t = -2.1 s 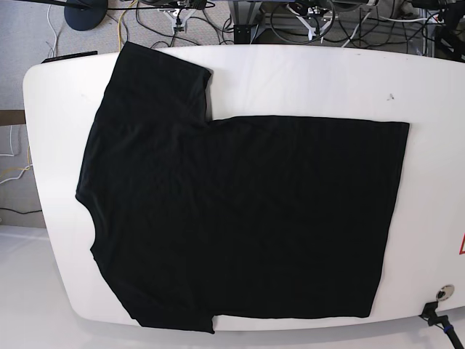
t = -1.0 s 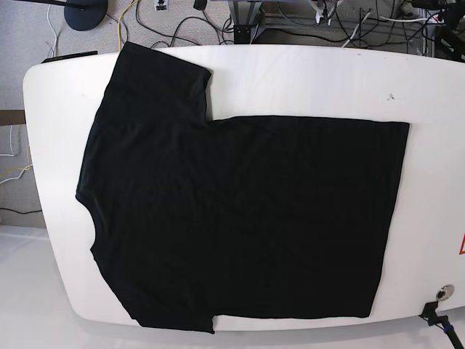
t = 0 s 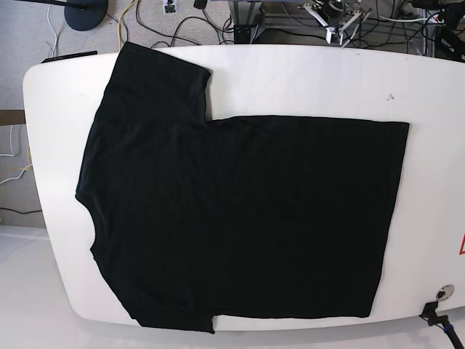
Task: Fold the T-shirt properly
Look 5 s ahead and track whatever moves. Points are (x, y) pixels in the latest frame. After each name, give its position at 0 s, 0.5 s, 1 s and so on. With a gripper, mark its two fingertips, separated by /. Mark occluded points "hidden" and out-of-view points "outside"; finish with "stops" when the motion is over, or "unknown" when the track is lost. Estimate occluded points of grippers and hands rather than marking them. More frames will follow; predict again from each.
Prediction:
robot's left gripper: (325, 29)/(325, 29) (330, 15)/(330, 15) outside outside outside (374, 51)/(360, 48) (405, 107)/(376, 103) (415, 121)/(387, 119) stops
robot's right gripper: outside outside outside outside outside (160, 32)/(150, 33) (141, 79)/(117, 72) (115, 93)/(98, 83) (128, 75)/(112, 63) (149, 78)/(134, 67) (143, 69)/(143, 69)

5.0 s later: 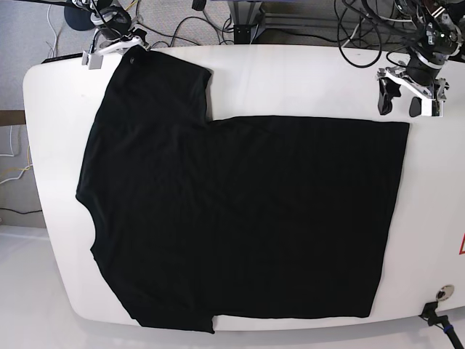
black T-shirt: (231, 204) (231, 204) (231, 204) (231, 204) (244, 188) (248, 165) (248, 164) (248, 181) (250, 196) (252, 204) (253, 209)
robot's left gripper: (414, 122)/(387, 120) (420, 124)/(398, 125) (403, 143)/(381, 144) (391, 141)/(391, 141) (401, 110)/(401, 110) (403, 75)/(403, 75) (396, 93)/(396, 93) (391, 146)/(391, 146) (396, 195)/(396, 195) (400, 205)/(400, 205) (413, 217)/(413, 217)
robot's right gripper: (143, 69)/(143, 69) (141, 72)/(141, 72) (142, 73)/(141, 72) (142, 73)/(141, 72) (141, 61)/(141, 61) (142, 29)/(142, 29) (133, 56)/(133, 56) (129, 133)/(128, 133) (125, 181)/(125, 181) (131, 214)/(131, 214) (133, 234)/(132, 234)

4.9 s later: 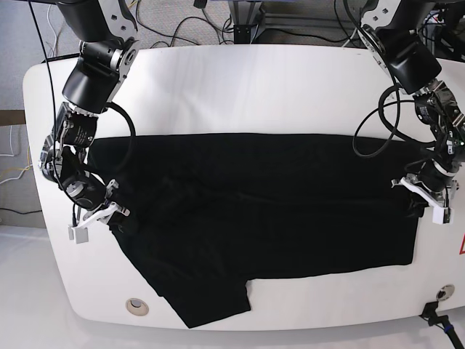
black T-shirt: (253, 209) (253, 209) (254, 209) (254, 209) (254, 209) (254, 209) (254, 209) (254, 202) (254, 167) (261, 143) (258, 139)
robot's left gripper: (409, 218)/(409, 218) (439, 205)/(406, 206) (452, 197)/(416, 191) (447, 180)/(409, 170) (446, 176)/(409, 168) (436, 176)/(402, 173) (423, 165)/(391, 162) (408, 156)/(406, 155) (406, 112)/(404, 111) (424, 93)/(422, 92) (435, 96)/(418, 89)
robot's right gripper: (133, 233)/(132, 233) (156, 237)/(135, 232) (97, 178)/(68, 177) (107, 161)/(79, 163) (117, 161)/(95, 161) (107, 161)/(106, 161) (107, 161)/(105, 161) (107, 158)/(106, 158) (114, 99)/(112, 99) (114, 77)/(113, 77) (107, 72)/(97, 74)

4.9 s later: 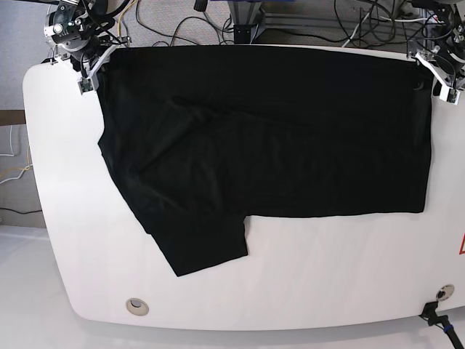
robot's left gripper: (433, 95)/(417, 89) (448, 112)/(429, 105) (460, 199)/(441, 195) (433, 210)/(417, 211) (440, 203)/(424, 205) (428, 193)/(412, 194) (413, 198)/(403, 199) (409, 197)/(408, 197) (409, 198)/(408, 198) (409, 198)/(408, 198) (415, 211)/(414, 211)
robot's right gripper: (106, 73)/(101, 74) (99, 98)/(85, 100) (110, 167)/(90, 169) (121, 190)/(103, 189) (119, 188)/(102, 187) (119, 188)/(101, 187) (117, 206)/(99, 205) (132, 250)/(116, 246) (154, 229)/(139, 225) (169, 231)/(156, 227) (155, 237)/(155, 237)

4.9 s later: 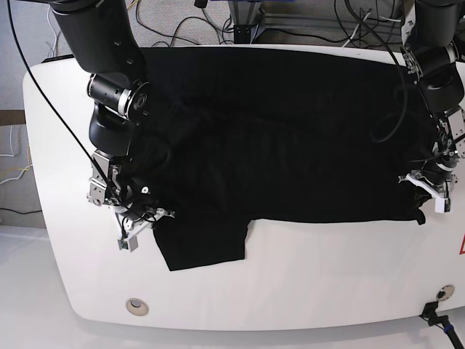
black T-shirt: (262, 142) (262, 142) (263, 127) (265, 111) (265, 104) stops
robot's left gripper: (414, 210)/(413, 210) (423, 208)/(422, 208) (420, 186)/(419, 186) (430, 163)/(420, 162) (439, 167)/(430, 166) (440, 193)/(429, 190) (407, 160)/(397, 157) (408, 156)/(398, 154) (408, 156)/(398, 154) (401, 156)/(391, 153) (401, 156)/(392, 153)
robot's right gripper: (161, 227)/(161, 227) (150, 227)/(149, 227) (143, 180)/(142, 180) (146, 139)/(145, 139) (137, 126)/(136, 127) (138, 160)/(112, 169) (140, 178)/(117, 179) (151, 162)/(129, 163) (149, 163)/(149, 163) (140, 180)/(139, 180) (139, 167)/(120, 170)

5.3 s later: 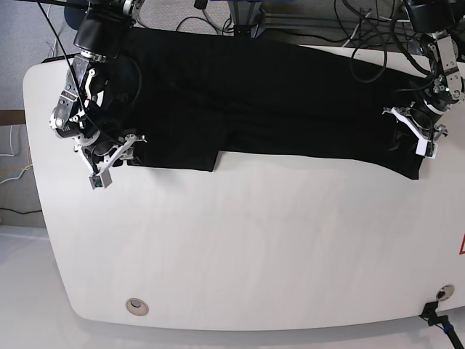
black T-shirt: (264, 103) (264, 103) (264, 103) (264, 103) (264, 101) (264, 98) (264, 97) (264, 97) (261, 106) (257, 120) (253, 135)
robot's left gripper: (401, 156)/(391, 153) (402, 156)/(392, 153) (403, 160)/(393, 157) (402, 156)/(393, 153) (403, 159)/(393, 157) (398, 164)/(388, 161) (398, 162)/(388, 160) (392, 169)/(392, 169) (360, 135)/(360, 135) (353, 133)/(353, 133) (352, 154)/(352, 154)
robot's right gripper: (140, 166)/(123, 167) (137, 164)/(121, 163) (158, 165)/(142, 166) (147, 163)/(146, 163) (172, 132)/(171, 133) (194, 79)/(193, 79) (195, 58)/(179, 77) (182, 105)/(182, 105) (194, 97)/(193, 98) (193, 124)/(193, 125) (177, 146)/(176, 146)

